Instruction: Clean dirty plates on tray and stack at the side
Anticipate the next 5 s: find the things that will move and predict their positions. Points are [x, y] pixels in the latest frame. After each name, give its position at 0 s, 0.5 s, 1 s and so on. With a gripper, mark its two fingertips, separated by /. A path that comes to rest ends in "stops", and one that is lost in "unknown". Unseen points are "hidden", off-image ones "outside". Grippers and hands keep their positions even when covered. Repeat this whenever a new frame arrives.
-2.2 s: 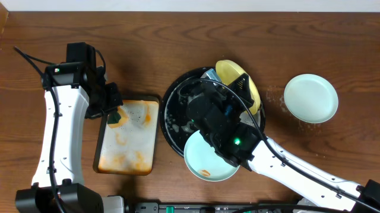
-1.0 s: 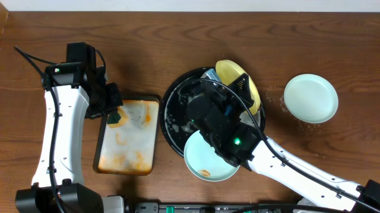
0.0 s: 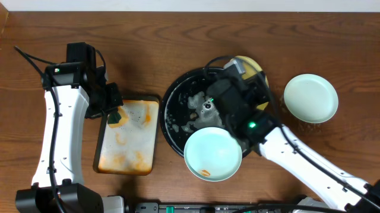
yellow plate: [247, 83] [275, 75] [297, 86] [311, 94] stops
light blue plate: [213, 154] [213, 154] [213, 154] [213, 154] [213, 154] [213, 154] [212, 153] [210, 148] [210, 145] [211, 138] [217, 122]
robot's right gripper: [263, 74]/[263, 74] [307, 72]/[307, 72] [348, 95]/[348, 95] [332, 95]/[346, 105] [281, 93]/[291, 97] [229, 139]/[241, 136] [235, 149]/[240, 148] [238, 127]/[238, 127] [233, 134]/[243, 132] [233, 134]/[233, 134] [243, 109]/[243, 109]

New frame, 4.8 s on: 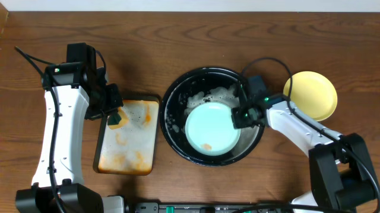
light blue plate: [213, 128] [223, 112] [216, 130] [212, 137] [211, 133] [213, 124] [216, 118] stops
yellow and green sponge: [117, 119] [117, 118] [117, 118] [117, 118] [117, 118] [120, 121] [126, 129] [131, 137] [134, 116] [132, 122] [139, 119]
rectangular tray of soapy water: [127, 134] [127, 134] [127, 134] [127, 134] [127, 134] [127, 134] [127, 134] [127, 134] [131, 116] [130, 124] [130, 128]
robot's left gripper: [114, 111]/[115, 110] [113, 110]/[115, 109] [113, 109]/[115, 108] [113, 109]/[115, 108] [113, 109]/[115, 108] [114, 109]/[115, 109] [124, 122]/[125, 121] [129, 132]/[130, 131] [132, 113]/[134, 112] [130, 126]/[131, 126] [130, 118]/[132, 117]
robot's right gripper: [238, 118]/[238, 118] [248, 106]/[248, 106] [238, 123]/[248, 122] [229, 115]/[234, 111] [228, 121]/[230, 119] [237, 110]/[237, 110] [239, 109]/[239, 109] stops

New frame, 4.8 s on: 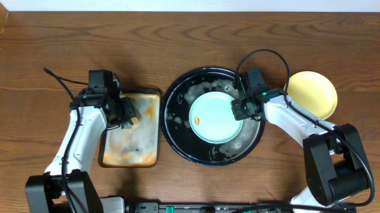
light blue plate: [216, 118] [216, 118] [217, 118] [217, 118] [217, 118] [217, 119] [218, 119] [220, 118] [222, 116] [223, 120] [227, 112]
yellow and green sponge: [129, 121] [153, 116] [193, 113] [209, 123] [202, 124] [192, 118] [180, 114] [159, 120] [137, 127] [133, 131] [133, 131]
robot's left gripper: [126, 115]/[127, 115] [147, 120]/[148, 119] [194, 110]/[195, 110] [209, 121]/[211, 121] [198, 117]/[199, 117] [187, 113]/[188, 113] [176, 105]/[178, 105] [132, 98]/[133, 98] [128, 120]/[132, 119] [126, 123]/[140, 119] [116, 116]/[139, 110]
robot's right gripper: [240, 109]/[240, 109] [240, 109]/[240, 109] [240, 110]/[240, 110] [241, 110]/[241, 110] [241, 111]/[241, 111] [238, 113]/[238, 113] [243, 112]/[243, 112] [248, 97]/[249, 97] [248, 113]/[258, 112] [244, 116]/[244, 116] [256, 96]/[256, 96]

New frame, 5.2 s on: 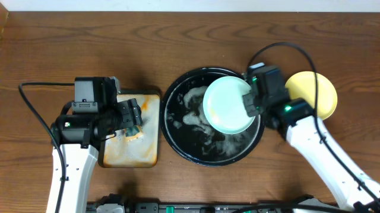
light blue plate: [230, 105] [234, 100] [237, 100] stops
robot's right gripper: [253, 94]/[253, 94] [251, 90]/[251, 90] [248, 90]/[248, 90] [245, 93]/[245, 93] stops

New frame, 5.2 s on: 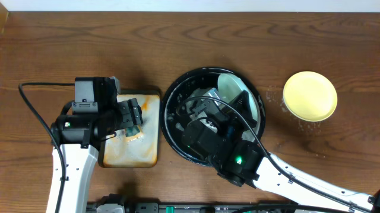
light blue plate: [238, 102] [246, 97] [254, 93] [280, 94] [310, 96] stops
robot's right gripper: [245, 93]/[245, 93] [246, 90]/[246, 90] [270, 82]/[270, 82] [339, 93]/[339, 93] [328, 94]/[337, 100] [290, 90]/[303, 95] [283, 109]/[318, 104] [285, 123]/[321, 119] [277, 134]/[310, 130] [273, 127]/[305, 122] [274, 124]/[306, 119]

